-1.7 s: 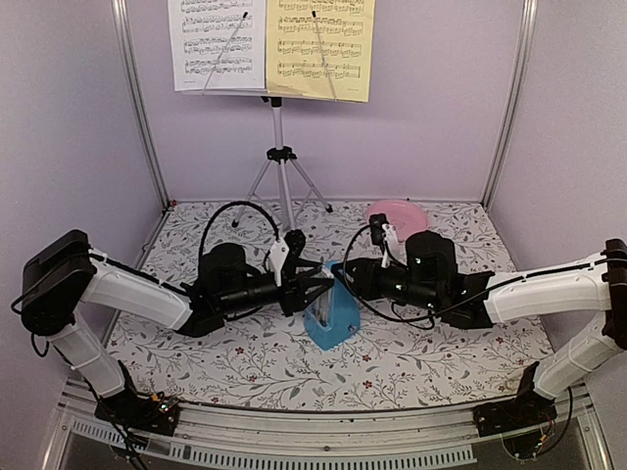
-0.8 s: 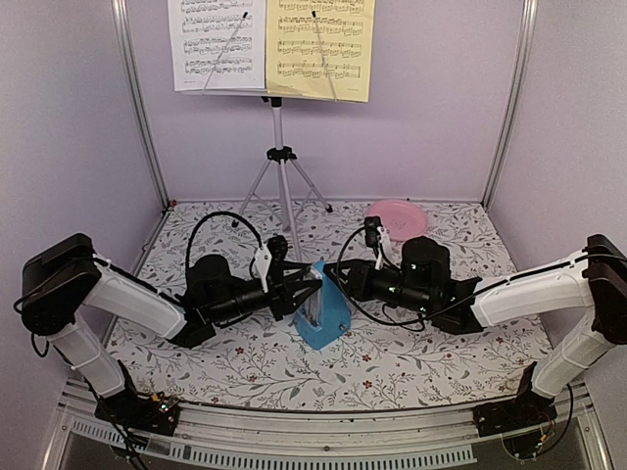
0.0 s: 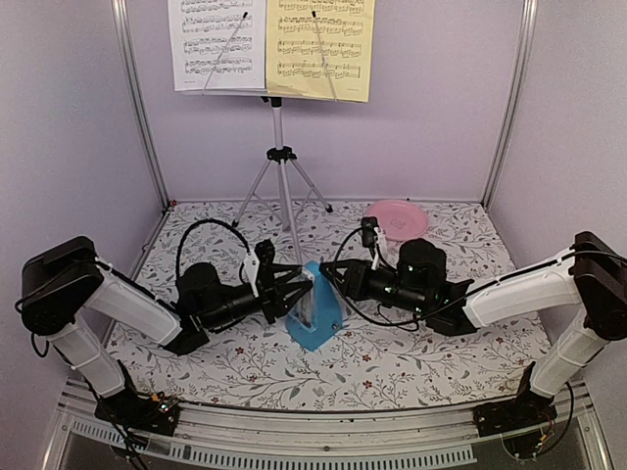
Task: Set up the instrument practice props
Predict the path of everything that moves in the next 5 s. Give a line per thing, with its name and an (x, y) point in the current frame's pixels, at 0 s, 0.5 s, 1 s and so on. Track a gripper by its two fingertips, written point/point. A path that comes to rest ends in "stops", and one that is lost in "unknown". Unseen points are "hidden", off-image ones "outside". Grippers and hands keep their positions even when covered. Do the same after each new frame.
blue metronome: (315, 310) (315, 308) (315, 308) (315, 308) (327, 312) (335, 315) (335, 315) (335, 315) (335, 315) (332, 314) (327, 314)
clear plastic metronome cover: (303, 303) (309, 300) (311, 300) (310, 300) (317, 304) (324, 306) (323, 306) (323, 306) (323, 306) (318, 305) (314, 305)
robot's left gripper: (303, 271)/(312, 285) (300, 277)/(309, 294) (297, 280)/(319, 308) (312, 266)/(334, 283) (341, 277)/(349, 300) (330, 268)/(341, 300) (319, 275)/(331, 301) (327, 274)/(336, 292) (328, 275)/(335, 291) (321, 274)/(329, 291) (317, 274)/(324, 291)
robot's right gripper: (324, 272)/(333, 272) (333, 274)/(344, 275) (348, 289)/(366, 288) (356, 281)/(378, 279) (359, 275)/(382, 272) (343, 273)/(367, 269) (336, 279)/(360, 275) (336, 276)/(356, 274) (337, 273)/(351, 272) (333, 274)/(343, 274) (329, 275)/(338, 275)

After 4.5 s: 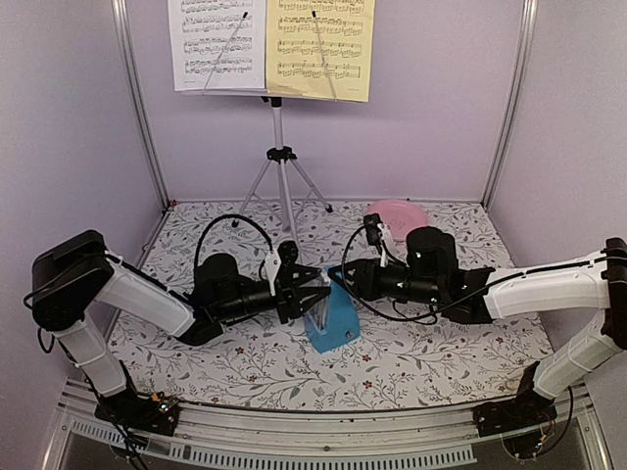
blue metronome: (332, 314) (328, 314) (323, 313) (323, 313) (323, 310) (323, 309) (322, 307) stops
clear plastic metronome cover: (318, 305) (315, 305) (311, 305) (311, 305) (311, 301) (311, 300) (310, 297) (309, 293) (309, 294) (307, 295) (299, 299)
robot's left gripper: (322, 275)/(330, 291) (317, 274)/(324, 290) (311, 276)/(318, 292) (308, 269)/(319, 293) (308, 265)/(323, 284) (312, 267)/(322, 280) (309, 280)/(312, 285) (305, 271)/(319, 291) (314, 263)/(323, 274) (306, 267)/(316, 280) (296, 269)/(304, 284)

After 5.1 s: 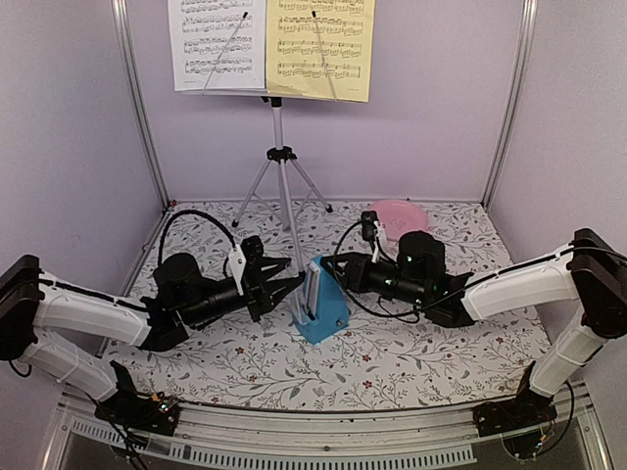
blue metronome: (321, 305) (321, 305) (321, 305) (321, 305) (321, 305) (320, 300) (322, 290) (326, 287) stops
clear plastic metronome cover: (297, 300) (266, 304) (251, 323) stops
robot's left gripper: (291, 264)/(300, 279) (261, 262)/(272, 269) (245, 277)/(257, 280) (245, 278)/(263, 284) (273, 295)/(280, 299) (287, 299)/(293, 303) (298, 305)/(303, 309) (295, 301)/(302, 306) stops
robot's right gripper: (325, 265)/(334, 266) (323, 265)/(338, 264) (330, 277)/(354, 273) (357, 314)/(377, 311) (341, 328)/(353, 326) (340, 306)/(350, 306) (341, 290)/(351, 291) (349, 280)/(370, 279) (318, 277)/(345, 271) (324, 273)/(346, 270) (329, 270)/(346, 269)

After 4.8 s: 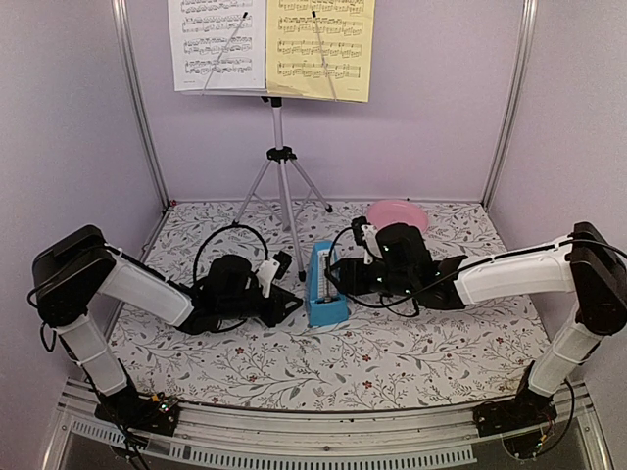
robot's left gripper: (294, 297)/(301, 303) (294, 297)/(301, 303) (295, 294)/(303, 300) (295, 294)/(303, 300) (295, 294)/(303, 300) (294, 291)/(302, 298) (293, 290)/(302, 297) (290, 292)/(300, 298) (247, 262)/(259, 267) (204, 223)/(221, 224) (211, 254)/(237, 252)
robot's right gripper: (327, 272)/(347, 270) (327, 271)/(349, 270) (322, 261)/(340, 260) (329, 266)/(342, 265) (329, 271)/(350, 269) (316, 264)/(343, 259) (321, 261)/(349, 257) (356, 265)/(383, 265) (409, 238)/(436, 243) (422, 238)/(450, 240) (406, 285)/(430, 287)

